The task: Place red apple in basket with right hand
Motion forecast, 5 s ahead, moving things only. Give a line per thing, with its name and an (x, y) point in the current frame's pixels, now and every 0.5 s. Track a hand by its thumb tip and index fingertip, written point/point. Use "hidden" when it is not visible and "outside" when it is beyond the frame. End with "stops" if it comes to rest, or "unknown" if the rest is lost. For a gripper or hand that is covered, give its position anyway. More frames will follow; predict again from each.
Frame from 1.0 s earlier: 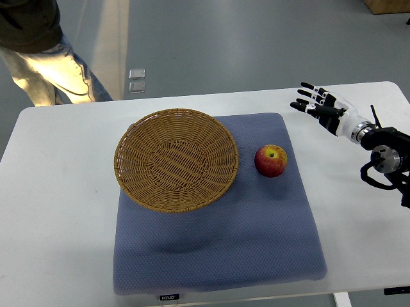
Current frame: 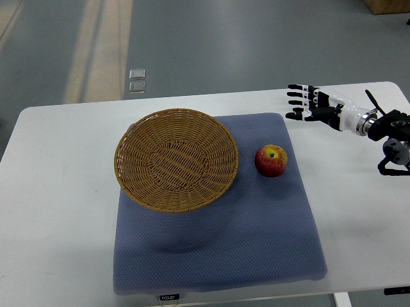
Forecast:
red apple: (271, 161) (271, 161) (271, 161) (271, 161) (271, 161) (269, 160) (268, 159) (262, 126) (214, 116) (181, 129) (187, 142)
black and white robot hand: (286, 116)/(293, 109) (283, 139)/(269, 107) (285, 153)/(261, 117) (283, 161)/(257, 126) (281, 170)/(253, 137) (278, 174)/(251, 140) (274, 173)/(251, 148) (266, 140)/(244, 116) (218, 132)/(196, 106) (187, 145)/(163, 121) (189, 149)/(163, 121)

